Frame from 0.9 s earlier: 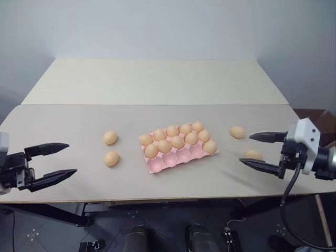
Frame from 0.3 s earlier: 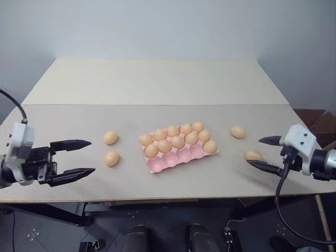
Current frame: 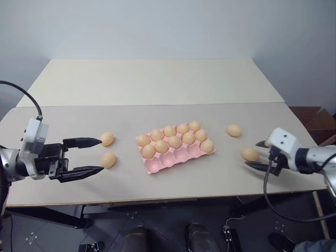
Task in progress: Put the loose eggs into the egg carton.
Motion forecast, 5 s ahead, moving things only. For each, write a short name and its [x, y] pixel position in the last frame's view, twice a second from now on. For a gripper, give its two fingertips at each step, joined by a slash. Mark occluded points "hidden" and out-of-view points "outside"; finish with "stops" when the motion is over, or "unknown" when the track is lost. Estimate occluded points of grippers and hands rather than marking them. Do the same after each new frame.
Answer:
light brown egg: [253, 155] [243, 144] [197, 148] stops
light brown egg: [236, 131] [236, 131] [236, 131] [236, 131] [236, 131] [233, 131] [209, 133] [189, 145] [184, 153] stops
left gripper: [102, 142]/[104, 167] [102, 141]/[104, 167] [102, 140]/[104, 166] [99, 141]/[102, 167] [95, 141]/[99, 167] [93, 142]/[97, 167] [92, 143]/[96, 169] [93, 142]/[97, 168] [85, 145]/[90, 171] [75, 149]/[82, 171] [101, 151]/[116, 162]
right gripper: [255, 145]/[245, 162] [245, 138]/[235, 149] [196, 139]/[190, 153] [212, 133]/[202, 147] [228, 128]/[215, 140] [235, 124]/[222, 135] [211, 126]/[199, 138] [191, 137]/[178, 149] [204, 128]/[190, 148] [254, 145]/[240, 163] [247, 136]/[234, 156]

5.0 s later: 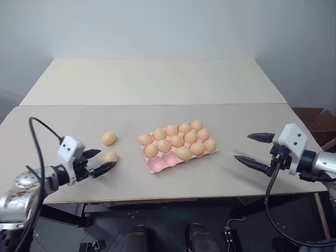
light brown egg: [109, 160] [130, 157] [152, 154] [169, 156] stops
light brown egg: [108, 138] [108, 138] [108, 138] [108, 138] [108, 138] [108, 138] [108, 138] [126, 141] [144, 143] [153, 155] [155, 160]
left gripper: [101, 151]/[116, 162] [126, 148]/[138, 161] [150, 146]/[159, 159] [171, 144]/[177, 160] [99, 128]/[109, 148] [77, 145]/[90, 163] [106, 128]/[121, 134] [130, 133]/[140, 141] [154, 138]/[158, 148] [132, 142]/[138, 156] [95, 139]/[105, 157]
right gripper: [247, 136]/[234, 156] [246, 134]/[232, 154] [245, 132]/[230, 152] [244, 130]/[228, 151] [242, 132]/[227, 152] [238, 131]/[226, 151] [238, 128]/[225, 149] [239, 124]/[225, 146] [241, 121]/[225, 142] [241, 125]/[225, 145] [240, 129]/[226, 148]

